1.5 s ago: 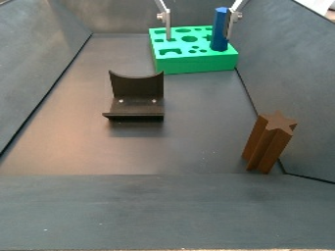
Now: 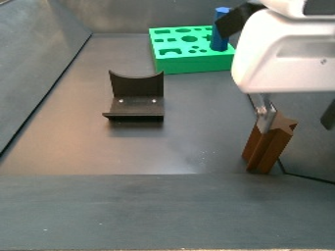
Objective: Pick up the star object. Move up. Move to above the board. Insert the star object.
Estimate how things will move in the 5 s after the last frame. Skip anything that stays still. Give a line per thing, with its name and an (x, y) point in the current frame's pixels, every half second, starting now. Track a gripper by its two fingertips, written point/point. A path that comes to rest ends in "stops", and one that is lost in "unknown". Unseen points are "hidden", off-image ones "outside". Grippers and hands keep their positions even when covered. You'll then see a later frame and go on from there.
brown star peg: (269, 143) (269, 143) (272, 143) (276, 144) (274, 138) (276, 128) (281, 116) (283, 92) (292, 63) (289, 32) (264, 9)
gripper: (265, 127)/(321, 125) (259, 127)/(312, 126) (258, 135)/(311, 135) (273, 137)/(297, 137) (270, 131)/(294, 131) (272, 122)/(296, 122) (279, 106)/(304, 107) (281, 82)/(308, 85) (291, 49)/(321, 52) (307, 10)/outside outside

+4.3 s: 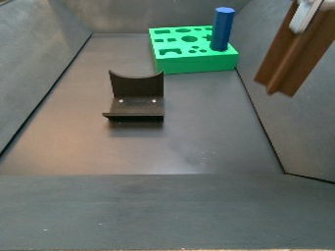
brown star peg: (297, 45) (277, 13) (245, 2) hidden hidden hidden hidden (206, 6) (206, 15) (208, 21) (211, 20)
gripper: (300, 27)/(332, 31) outside outside outside outside outside outside outside (198, 7)/(211, 9) (204, 10)/(215, 12) (205, 9)/(215, 12)

